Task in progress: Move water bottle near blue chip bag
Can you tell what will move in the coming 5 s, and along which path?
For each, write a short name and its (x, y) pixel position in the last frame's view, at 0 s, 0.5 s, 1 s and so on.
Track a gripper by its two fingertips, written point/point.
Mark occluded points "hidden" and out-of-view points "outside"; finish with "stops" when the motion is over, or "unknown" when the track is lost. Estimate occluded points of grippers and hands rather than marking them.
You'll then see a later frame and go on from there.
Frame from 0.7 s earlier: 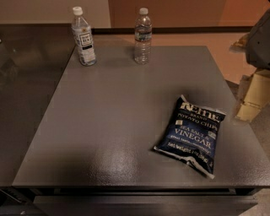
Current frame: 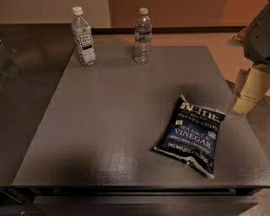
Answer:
clear water bottle: (143, 38) (143, 38) (143, 38) (143, 38) (143, 38) (143, 38) (143, 38) (143, 38) (142, 37) (142, 36) (147, 33)
robot gripper: (233, 113)/(230, 43) (213, 97)/(215, 32) (195, 81)/(202, 23) (181, 69)/(194, 19) (168, 61)/(184, 17) (155, 56)/(173, 17) (145, 54)/(162, 19) (137, 53)/(152, 21) (136, 47)/(144, 27) (137, 42)/(140, 32) (142, 40)/(145, 30)

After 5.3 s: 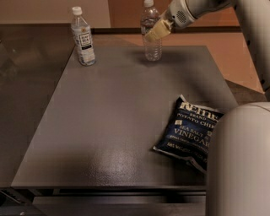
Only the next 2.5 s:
clear water bottle: (151, 32) (163, 37) (172, 51) (175, 63) (173, 67) (170, 70)
robot gripper: (147, 39)/(150, 28) (159, 44)/(162, 33) (167, 58)/(171, 46) (171, 71)/(175, 57) (168, 76)/(173, 62) (166, 79)/(170, 64)

